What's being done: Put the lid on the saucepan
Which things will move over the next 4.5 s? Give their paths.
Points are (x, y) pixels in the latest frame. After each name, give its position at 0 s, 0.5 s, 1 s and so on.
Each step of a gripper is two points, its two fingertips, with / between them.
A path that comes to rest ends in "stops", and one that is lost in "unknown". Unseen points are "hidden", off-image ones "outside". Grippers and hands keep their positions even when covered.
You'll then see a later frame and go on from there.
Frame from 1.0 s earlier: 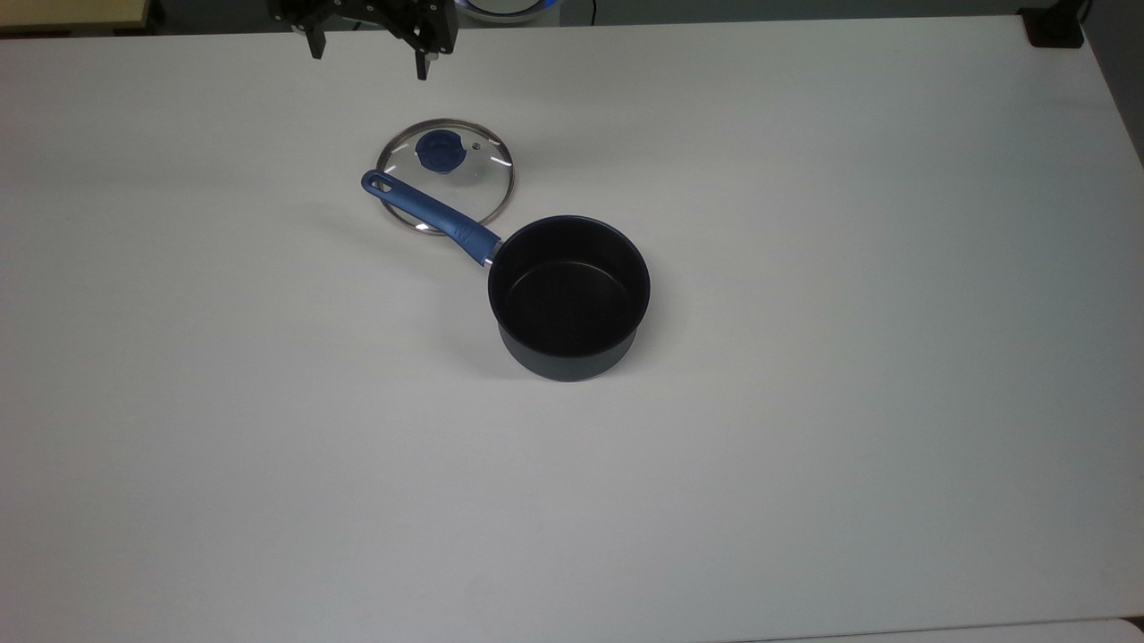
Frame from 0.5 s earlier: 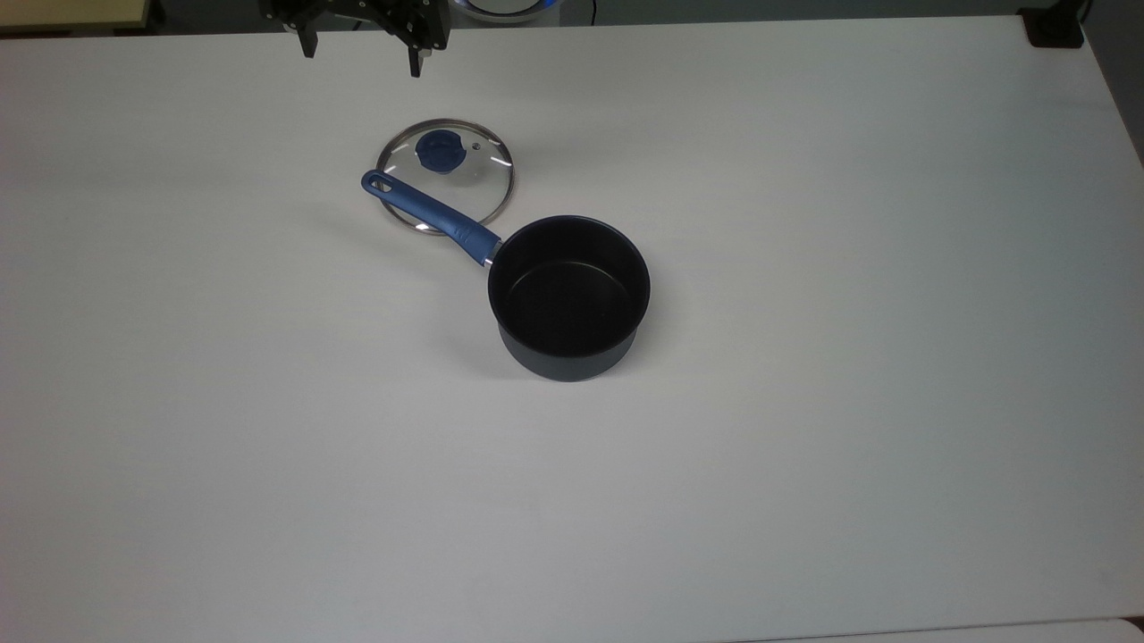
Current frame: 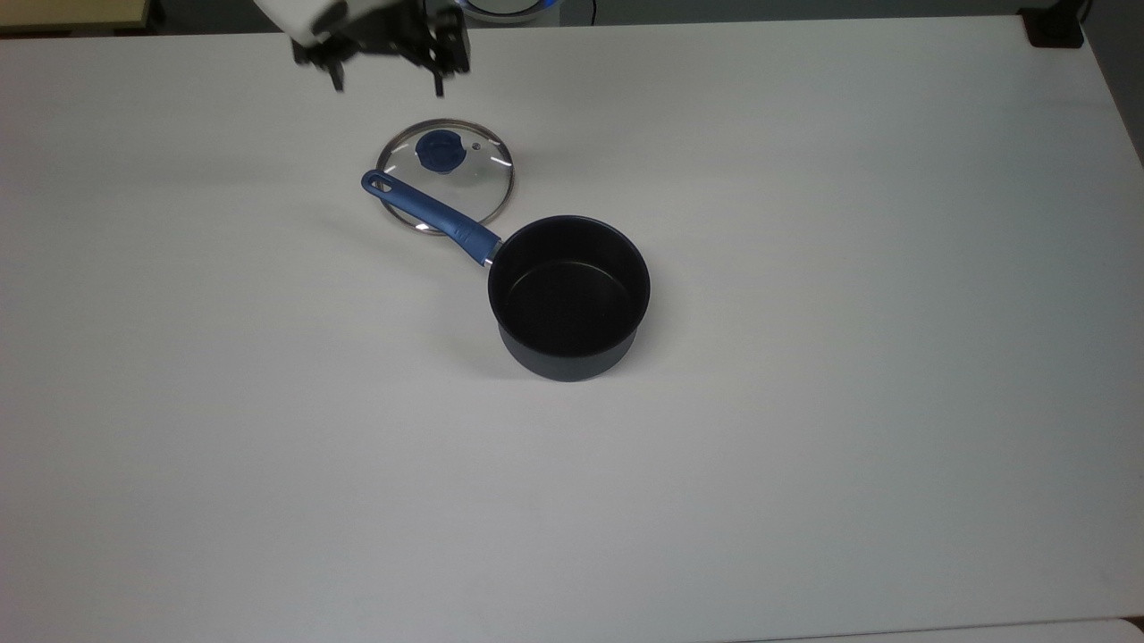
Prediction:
glass lid with blue knob: (445, 173) (445, 173) (447, 173) (442, 172) (448, 123) (474, 134) (547, 220) (569, 250) (570, 275) (569, 286)
robot gripper: (340, 91)/(440, 96) (406, 150)/(488, 139) (418, 170)/(477, 150) (418, 173)/(468, 153) (420, 121)/(476, 99) (446, 132)/(502, 109) (520, 212)/(579, 196) (544, 238)/(599, 220) (548, 265)/(602, 247) (547, 278)/(601, 260)

